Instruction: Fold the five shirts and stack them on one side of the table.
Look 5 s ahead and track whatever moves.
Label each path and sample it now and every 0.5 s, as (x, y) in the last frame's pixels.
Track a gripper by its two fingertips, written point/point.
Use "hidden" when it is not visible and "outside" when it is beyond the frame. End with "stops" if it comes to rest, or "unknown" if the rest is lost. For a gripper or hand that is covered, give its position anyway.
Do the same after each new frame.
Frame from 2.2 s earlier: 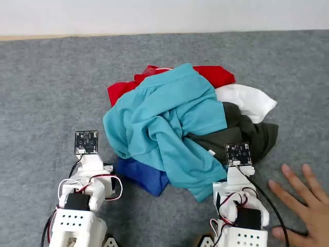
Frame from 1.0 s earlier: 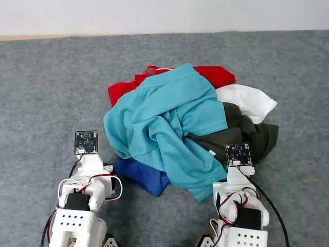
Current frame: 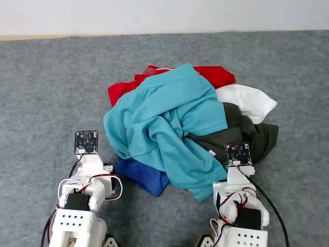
teal garment: (166, 129) (166, 129) (166, 129) (166, 129) (166, 129) (134, 122) (80, 110) (42, 118) (29, 132) (28, 137) (28, 137)
red shirt: (166, 90) (166, 90) (166, 90) (166, 90) (166, 90) (166, 90) (166, 90) (166, 90) (166, 90) (166, 90) (140, 84)
white shirt: (206, 108) (206, 108) (206, 108) (206, 108) (206, 108) (206, 108) (206, 108) (206, 108) (206, 108) (206, 108) (170, 100)
dark olive shirt: (213, 136) (213, 136) (213, 136) (213, 136) (213, 136) (213, 136) (213, 136) (213, 136) (213, 136) (213, 136) (177, 126)
left gripper: (97, 169)/(102, 169) (98, 163)/(104, 163) (110, 144)/(117, 145) (125, 126)/(136, 130) (144, 124)/(166, 139) (117, 110)/(136, 123) (58, 89)/(67, 91) (16, 91)/(23, 89) (37, 98)/(58, 94) (119, 98)/(146, 103) (125, 89)/(145, 97)

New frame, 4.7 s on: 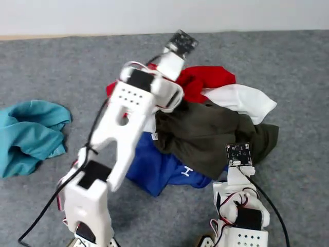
teal garment: (28, 137) (28, 137) (28, 137) (26, 141) (22, 150) stops
red shirt: (166, 90) (123, 80) (81, 70) (47, 74) (48, 83) stops
white shirt: (206, 108) (146, 95) (87, 81) (40, 85) (32, 101) (29, 106) stops
dark olive shirt: (213, 136) (152, 119) (92, 103) (46, 104) (45, 125) (43, 131) stops
left gripper: (158, 98)/(183, 109) (102, 82)/(120, 89) (46, 67)/(56, 69) (0, 64)/(4, 62) outside outside (20, 134)/(28, 133) (37, 150)/(44, 150) (36, 155)/(43, 155) (22, 167)/(28, 165) (12, 174)/(19, 171)
right gripper: (225, 182)/(231, 182) (225, 182)/(231, 182) (225, 182)/(231, 182) (225, 182)/(231, 182) (225, 182)/(231, 182) (225, 182)/(231, 182) (225, 182)/(231, 182) (225, 180)/(231, 179) (226, 168)/(232, 166) (192, 177)/(202, 168) (157, 189)/(169, 171)

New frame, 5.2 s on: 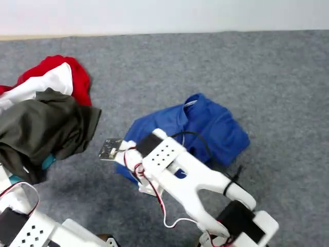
blue printed shirt: (179, 144) (182, 143) (185, 142) (190, 137) (200, 125) (212, 113) (215, 119) (213, 126) (213, 127) (213, 127) (212, 122)
left gripper: (12, 174)/(19, 171) (14, 170)/(20, 166) (16, 165)/(22, 162) (36, 156)/(42, 154) (71, 142)/(77, 142) (89, 129)/(95, 130) (123, 127)/(130, 130) (150, 132)/(156, 136) (162, 137)/(167, 140) (173, 141)/(177, 144) (162, 120)/(166, 123)
right gripper: (148, 190)/(161, 170) (148, 169)/(158, 154) (149, 147)/(155, 139) (169, 112)/(173, 108) (201, 78)/(206, 74) (231, 64)/(237, 60) (253, 80)/(259, 76) (259, 95)/(264, 91) (261, 96)/(266, 92) (263, 97)/(268, 94) (267, 97)/(273, 93)

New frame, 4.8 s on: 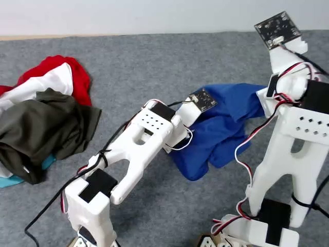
blue printed shirt: (212, 126) (211, 116) (198, 93) (190, 123) (183, 147) (182, 151) (184, 137) (185, 118) (184, 115) (185, 130) (187, 146)
left gripper: (175, 139)/(178, 142) (142, 93)/(147, 95) (90, 38)/(97, 38) (47, 64)/(56, 67) (31, 91)/(41, 95) (66, 100)/(74, 104) (96, 77)/(102, 81) (97, 49)/(104, 52) (101, 45)/(107, 48) (101, 79)/(106, 81) (101, 120)/(106, 123)
right gripper: (264, 98)/(269, 94) (272, 95)/(278, 91) (298, 67)/(305, 65) (315, 95)/(320, 95) (320, 112)/(325, 114) (301, 103)/(308, 102) (280, 71)/(287, 69) (268, 44)/(275, 42) (258, 50)/(265, 47) (250, 90)/(256, 87) (245, 138)/(250, 134)

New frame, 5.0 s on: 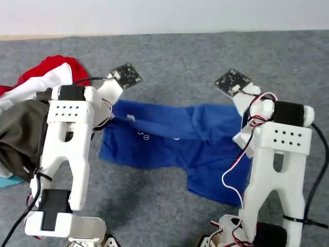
left gripper: (101, 120)/(106, 123) (104, 151)/(109, 153) (100, 153)/(111, 160) (109, 131)/(118, 135) (118, 114)/(124, 115) (108, 111)/(115, 112) (107, 104)/(114, 105) (109, 98)/(115, 99) (104, 93)/(111, 94) (110, 108)/(116, 110) (116, 135)/(122, 136)
right gripper: (245, 138)/(250, 134) (241, 164)/(246, 160) (239, 168)/(252, 160) (235, 147)/(244, 142) (231, 132)/(238, 129) (242, 126)/(248, 124) (241, 117)/(248, 114) (236, 114)/(243, 111) (236, 114)/(243, 111) (232, 131)/(238, 129) (225, 163)/(231, 161)

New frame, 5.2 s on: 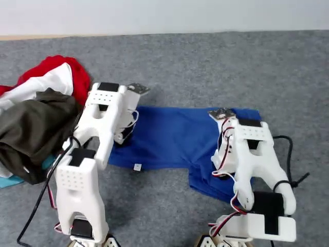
blue printed shirt: (187, 146) (185, 146) (185, 146) (185, 146) (185, 146) (185, 146) (185, 146) (184, 145) (181, 141) (179, 137) (176, 134)
left gripper: (116, 145)/(122, 146) (104, 145)/(110, 146) (114, 135)/(120, 136) (138, 132)/(144, 134) (182, 152)/(187, 158) (211, 182)/(214, 191) (212, 179)/(208, 201) (210, 183)/(209, 188) (202, 166)/(204, 170) (195, 148)/(199, 152) (189, 134)/(194, 137)
right gripper: (222, 178)/(228, 175) (223, 180)/(229, 178) (235, 170)/(241, 168) (262, 153)/(269, 152) (277, 167)/(284, 167) (278, 171)/(285, 172) stops

